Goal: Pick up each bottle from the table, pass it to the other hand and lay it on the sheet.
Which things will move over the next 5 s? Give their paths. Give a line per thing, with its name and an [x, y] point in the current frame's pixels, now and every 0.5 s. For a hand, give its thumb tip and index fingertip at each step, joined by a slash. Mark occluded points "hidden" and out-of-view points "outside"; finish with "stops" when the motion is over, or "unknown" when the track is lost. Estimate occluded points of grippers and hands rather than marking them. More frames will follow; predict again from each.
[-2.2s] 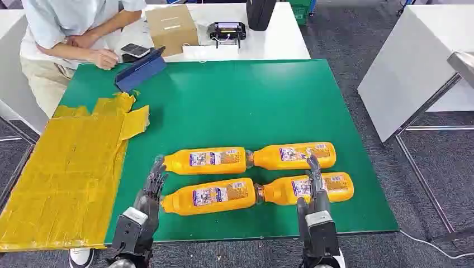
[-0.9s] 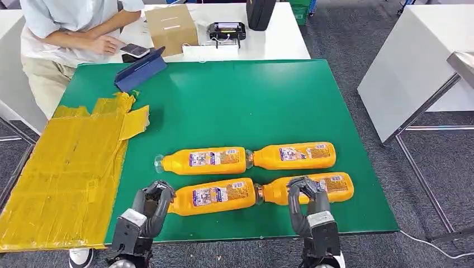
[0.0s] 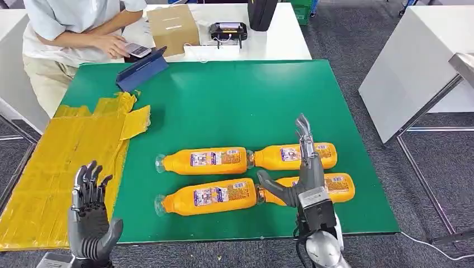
orange detergent bottle: [204, 161] [204, 161] [204, 161] [204, 161] [205, 160] [205, 156] [206, 157] [204, 159] [209, 158] [216, 157] [214, 162]
orange detergent bottle: [294, 156] [294, 156] [294, 156] [294, 156] [294, 156] [294, 156] [296, 156] [296, 156] [300, 157] [305, 158] [305, 161]
left robot hand: [118, 221]/[94, 162] [115, 218]/[86, 157] [124, 209]/[104, 144] [131, 196]/[113, 132] [136, 190]/[120, 127] [138, 183]/[124, 124] [143, 185]/[131, 127] [145, 185]/[133, 127] [151, 182]/[140, 126] [159, 179]/[149, 124] [159, 179]/[150, 124]
right robot hand: [260, 172]/[299, 118] [251, 166]/[279, 113] [217, 158]/[210, 110] [201, 165]/[183, 125] [209, 167]/[195, 127] [228, 163]/[228, 126] [233, 168]/[232, 137] [229, 173]/[221, 144] [234, 173]/[228, 146] [241, 171]/[238, 147] [241, 176]/[236, 150]
human hand on the left: [124, 40]/[130, 55] [133, 42]/[138, 56] [136, 43]/[139, 56] [135, 43]/[138, 56] [133, 42]/[138, 56] [130, 40]/[137, 56] [130, 42]/[135, 56] [130, 42]/[133, 56] [134, 44]/[135, 56] [138, 45]/[136, 56] [132, 45]/[134, 58]

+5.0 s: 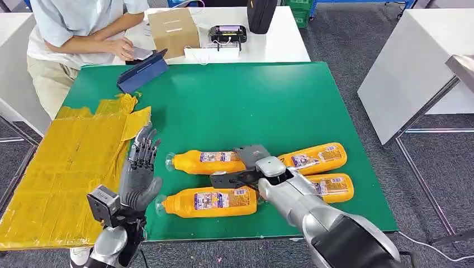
orange detergent bottle: [214, 162] [213, 131] [207, 114] [198, 118] [184, 129] [152, 158] [119, 187] [102, 191] [107, 158] [112, 125] [104, 132]
left robot hand: [159, 179]/[150, 124] [159, 189]/[148, 135] [157, 198]/[144, 143] [152, 203]/[137, 147] [148, 205]/[134, 148] [144, 210]/[133, 153] [141, 214]/[131, 158] [137, 205]/[126, 151] [130, 173]/[116, 128] [124, 142]/[106, 105] [110, 146]/[96, 117]
right robot hand: [241, 176]/[236, 150] [243, 154]/[240, 121] [235, 148]/[238, 111] [219, 159]/[230, 122] [208, 169]/[217, 129] [188, 189]/[190, 148] [169, 209]/[162, 166] [160, 221]/[150, 174] [166, 219]/[161, 165] [173, 218]/[173, 157] [180, 210]/[176, 153]

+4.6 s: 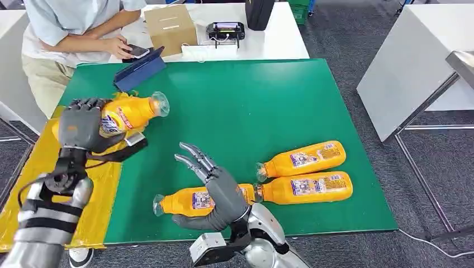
orange detergent bottle: [113, 118] [102, 135] [93, 148] [92, 150] [90, 150] [90, 151] [89, 152] [83, 150] [81, 113] [84, 53] [84, 53]
orange detergent bottle: [208, 201] [208, 201] [208, 201] [208, 201] [208, 200] [208, 198] [210, 191] [215, 185] [228, 164] [245, 131] [219, 151]
left robot hand: [123, 136]/[104, 101] [107, 149]/[93, 121] [97, 159]/[86, 136] [110, 152]/[97, 123] [123, 141]/[109, 100] [137, 137]/[113, 87] [144, 143]/[111, 82] [145, 157]/[109, 88] [149, 181]/[122, 111] [154, 210]/[146, 141] [164, 209]/[158, 145]
right robot hand: [174, 218]/[175, 155] [181, 208]/[176, 152] [190, 198]/[180, 150] [201, 201]/[188, 158] [209, 214]/[193, 174] [217, 215]/[202, 176] [220, 208]/[208, 173] [223, 203]/[213, 171] [232, 186]/[235, 152] [244, 160]/[268, 123] [223, 179]/[239, 139]
human hand on the left: [126, 41]/[133, 56] [126, 41]/[134, 56] [127, 41]/[134, 56] [127, 42]/[135, 56] [127, 42]/[134, 56] [127, 43]/[132, 55] [101, 77]/[100, 90] [80, 116]/[76, 135] [79, 101]/[80, 121] [83, 59]/[91, 74] [97, 55]/[104, 68]

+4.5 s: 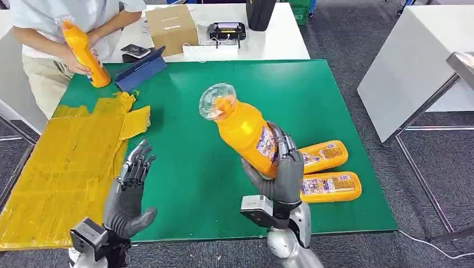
orange detergent bottle: [245, 131] [219, 151] [194, 171] [168, 190] [161, 173] [90, 167] [81, 173] [102, 179] [109, 179] stops
left robot hand: [154, 210]/[146, 141] [164, 209]/[158, 145] [173, 207]/[170, 149] [183, 206]/[182, 153] [184, 181]/[164, 150] [125, 171]/[111, 138] [116, 176]/[103, 145] [136, 182]/[128, 144] [126, 173]/[89, 133] [111, 164]/[45, 122] [111, 169]/[50, 123]
right robot hand: [244, 160]/[268, 123] [223, 179]/[239, 139] [203, 197]/[209, 154] [183, 216]/[180, 170] [204, 205]/[229, 150] [239, 180]/[282, 127] [245, 171]/[290, 118] [240, 171]/[277, 118] [252, 166]/[270, 116] [269, 162]/[271, 116] [287, 167]/[290, 123]
human hand on the left: [83, 59]/[91, 74] [97, 55]/[104, 68] [111, 50]/[118, 62] [124, 45]/[131, 56] [124, 45]/[131, 56] [122, 43]/[127, 53] [124, 46]/[129, 53] [124, 45]/[127, 51] [125, 44]/[127, 51] [125, 45]/[127, 50] [113, 54]/[113, 60]

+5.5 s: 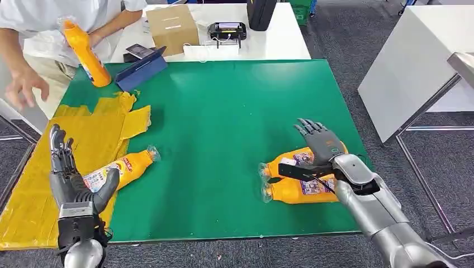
orange detergent bottle: [110, 178] [110, 178] [111, 178] [105, 173] [99, 169] [81, 97] [83, 72] stops
orange detergent bottle: [307, 159] [305, 158] [304, 151] [305, 153] [306, 155] [306, 156] [286, 141] [274, 124] [253, 133] [229, 149] [204, 165]
left robot hand: [115, 170]/[56, 125] [119, 170]/[62, 123] [122, 167]/[66, 124] [129, 165]/[74, 120] [136, 163]/[83, 117] [141, 162]/[90, 116] [153, 167]/[113, 121] [175, 180]/[149, 129] [189, 185]/[167, 128] [201, 187]/[181, 124] [212, 190]/[194, 121]
right robot hand: [296, 167]/[295, 125] [298, 164]/[295, 123] [309, 161]/[304, 131] [308, 164]/[304, 134] [307, 167]/[304, 138] [309, 167]/[305, 141] [290, 159]/[291, 126] [274, 147]/[287, 110] [253, 159]/[268, 122] [229, 178]/[245, 141] [206, 196]/[221, 161]
human hand on the left: [45, 97]/[32, 104] [80, 134]/[64, 152] [95, 150]/[77, 167] [91, 155]/[77, 173] [87, 160]/[76, 180] [84, 105]/[90, 119] [69, 73]/[74, 86] [113, 48]/[118, 53] [126, 43]/[130, 47] stops

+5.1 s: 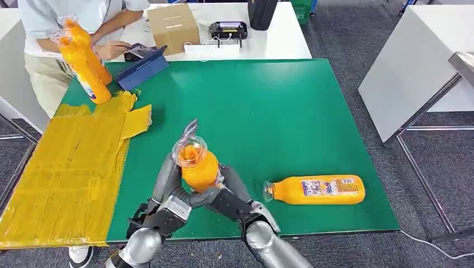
orange detergent bottle: [199, 168] [197, 173] [195, 175] [195, 175] [186, 171] [167, 160] [131, 155] [103, 171] [92, 178] stops
left robot hand: [215, 190]/[197, 120] [214, 188]/[195, 120] [212, 187]/[196, 125] [210, 187]/[201, 143] [204, 184]/[198, 149] [190, 175]/[181, 140] [165, 163]/[148, 131] [142, 174]/[129, 144] [138, 183]/[125, 146] [177, 187]/[159, 147] [214, 210]/[198, 161]
right robot hand: [201, 200]/[216, 164] [204, 200]/[215, 162] [205, 200]/[213, 161] [205, 200]/[213, 161] [209, 194]/[222, 153] [220, 181]/[245, 133] [237, 168]/[271, 115] [243, 162]/[278, 106] [249, 171]/[264, 118] [275, 196]/[267, 150] [305, 198]/[296, 154]

